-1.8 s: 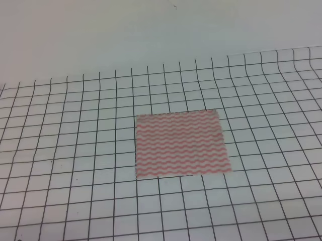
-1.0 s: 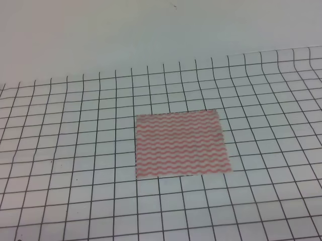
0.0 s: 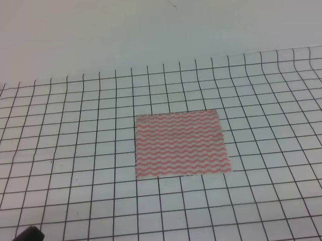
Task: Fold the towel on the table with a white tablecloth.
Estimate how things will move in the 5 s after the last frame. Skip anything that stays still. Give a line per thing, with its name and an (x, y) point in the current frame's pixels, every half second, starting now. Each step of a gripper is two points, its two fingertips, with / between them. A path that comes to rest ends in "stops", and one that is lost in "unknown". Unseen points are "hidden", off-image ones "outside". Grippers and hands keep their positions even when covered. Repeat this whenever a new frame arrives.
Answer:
robot's left gripper: (25, 239)/(26, 239) (5, 221)/(5, 221) outside outside (55, 143)/(55, 143) (95, 142)/(98, 141) (96, 150)/(112, 146) (97, 154)/(113, 149) stops
robot's right gripper: outside outside outside outside outside (282, 126)/(288, 124) (247, 141)/(258, 139) (232, 148)/(246, 149) (226, 159)/(241, 159) (224, 167)/(240, 169) (217, 159)/(233, 161)

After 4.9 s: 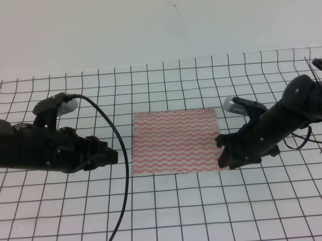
pink and white wavy-striped towel: (177, 142) (177, 142) (168, 140) (166, 141) (167, 135) (169, 128) (169, 126) (169, 126) (170, 126) stops
robot's left gripper: (99, 155)/(115, 150) (99, 155)/(115, 150) (99, 154)/(115, 149) (99, 154)/(115, 149) (99, 154)/(115, 150) (99, 154)/(115, 150) (95, 151)/(112, 147) (88, 138)/(105, 136) (81, 129)/(88, 129) (89, 108)/(95, 107) (111, 99)/(122, 98)
robot's right gripper: (218, 161)/(234, 163) (218, 162)/(234, 164) (207, 166)/(220, 168) (197, 155)/(203, 156) (204, 135)/(205, 135) (201, 116)/(201, 116) (203, 110)/(211, 110) (190, 87)/(203, 76) (170, 114)/(180, 100) (176, 137)/(183, 124) (177, 122)/(183, 108)

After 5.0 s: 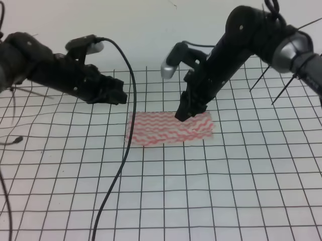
robot's left gripper: (111, 99)/(122, 98) (126, 119)/(142, 118) (130, 122)/(147, 122) (133, 130)/(143, 131) (139, 128)/(140, 128) (132, 120)/(148, 120) (135, 127)/(152, 126) (144, 127)/(151, 127) (146, 125)/(146, 125) (143, 115)/(144, 115) (132, 112)/(151, 113)
robot's right gripper: (177, 122)/(183, 108) (178, 111)/(186, 97) stops

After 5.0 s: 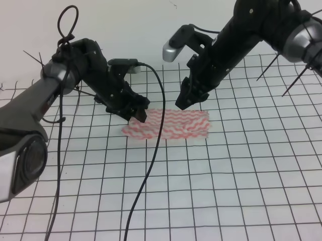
robot's left gripper: (132, 112)/(151, 113) (139, 114)/(151, 114) (144, 119)/(148, 120) (140, 114)/(148, 115) (137, 121)/(148, 122) (143, 119)/(143, 119) (143, 107)/(143, 107) (138, 100)/(138, 100) (139, 101)/(139, 101) (140, 96)/(140, 96) (129, 90)/(145, 92)
robot's right gripper: (177, 109)/(185, 95) (178, 110)/(186, 96) (177, 109)/(186, 96) (177, 109)/(186, 96) (176, 108)/(185, 95) (177, 111)/(186, 98) (177, 116)/(186, 103) (176, 115)/(185, 102) (176, 115)/(185, 102) (176, 115)/(185, 102) (187, 107)/(197, 94)

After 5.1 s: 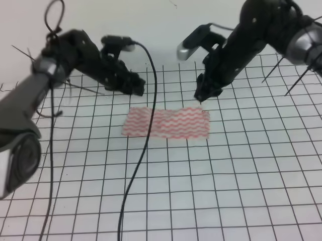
robot's left gripper: (128, 87)/(143, 88) (131, 84)/(131, 84) (134, 83)/(134, 83) stops
robot's right gripper: (193, 103)/(204, 90) (206, 102)/(216, 87) (196, 111)/(205, 89) (195, 117)/(200, 99) (198, 111)/(199, 108) (203, 106)/(203, 106) (201, 105)/(207, 95) (200, 112)/(219, 104) (196, 126)/(214, 121) (194, 128)/(209, 123) (203, 123)/(204, 122)

